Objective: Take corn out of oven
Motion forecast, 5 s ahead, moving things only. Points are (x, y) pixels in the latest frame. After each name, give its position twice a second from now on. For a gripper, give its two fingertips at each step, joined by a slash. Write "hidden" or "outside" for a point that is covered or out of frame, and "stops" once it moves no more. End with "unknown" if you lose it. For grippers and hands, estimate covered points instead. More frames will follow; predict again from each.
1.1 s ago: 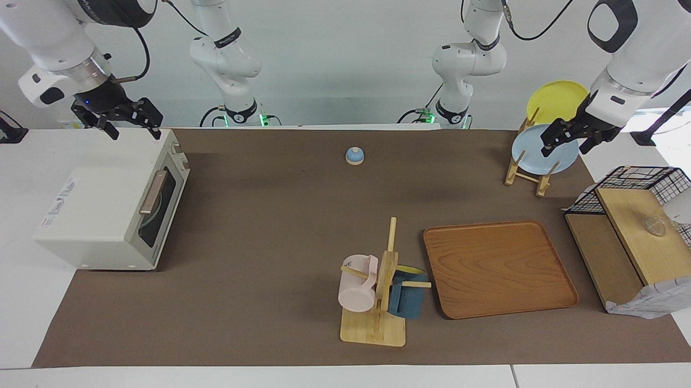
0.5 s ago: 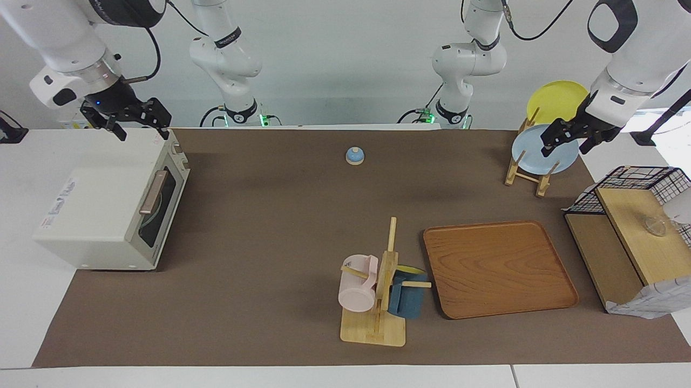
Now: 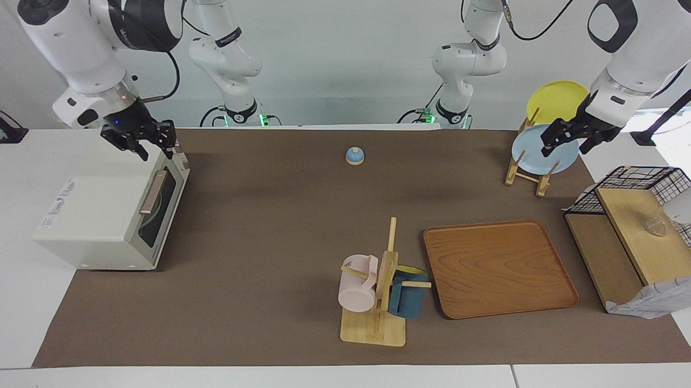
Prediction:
oven door with glass window: (158, 207) (158, 207) (158, 207) (159, 207) (176, 213) (192, 221) stops
light green plate: hidden hidden hidden hidden (164, 209) (164, 209) (164, 209) (164, 209) (165, 211) (209, 213) (296, 216)
yellow corn cob: hidden hidden hidden hidden (151, 206) (158, 207) (163, 208) (163, 208) (166, 210) (200, 209) (281, 212)
robot's right gripper: (153, 161)/(177, 159) (164, 181)/(165, 180) (166, 188)/(167, 188) (172, 191)/(172, 191) (209, 204)/(210, 204) (247, 233)/(248, 233) (206, 212)/(224, 214) (191, 213)/(211, 216) (202, 215)/(211, 216) (229, 208)/(230, 208) (349, 208)/(350, 208)

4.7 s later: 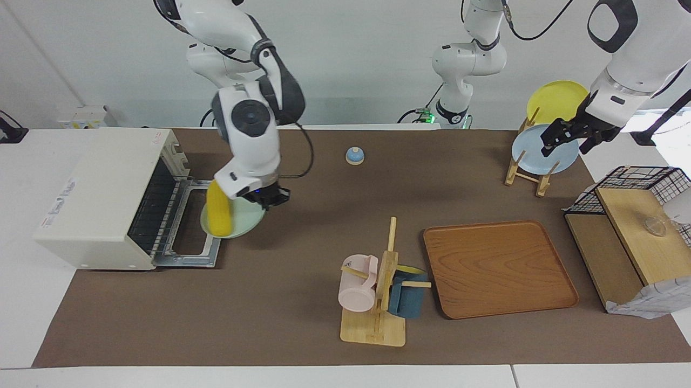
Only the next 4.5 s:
oven door with glass window: (195, 223) (195, 223) (195, 223) (195, 223) (195, 223) (195, 223) (195, 223) (191, 220) (173, 211) (159, 207)
light green plate: (233, 213) (332, 218) (360, 222) stops
yellow corn cob: (218, 208) (317, 215) (352, 220) (359, 221) (361, 221) (362, 223) (380, 227) (451, 247) (509, 265) (534, 251)
robot's left gripper: (547, 153)/(585, 149) (547, 153)/(585, 149) (543, 146)/(580, 143) (444, 166)/(475, 164) (357, 203)/(384, 201) (355, 221)/(373, 218) (368, 225)/(383, 221) (456, 251)/(471, 247) (498, 245)/(527, 238) (520, 156)/(556, 152)
robot's right gripper: (271, 206)/(272, 206) (369, 212)/(370, 212) (383, 215)/(395, 217) (285, 224)/(306, 228) (243, 221)/(245, 221) (239, 220)/(241, 220) (234, 220)/(236, 220) (228, 214)/(229, 214) (192, 201)/(195, 201) (164, 177)/(175, 177)

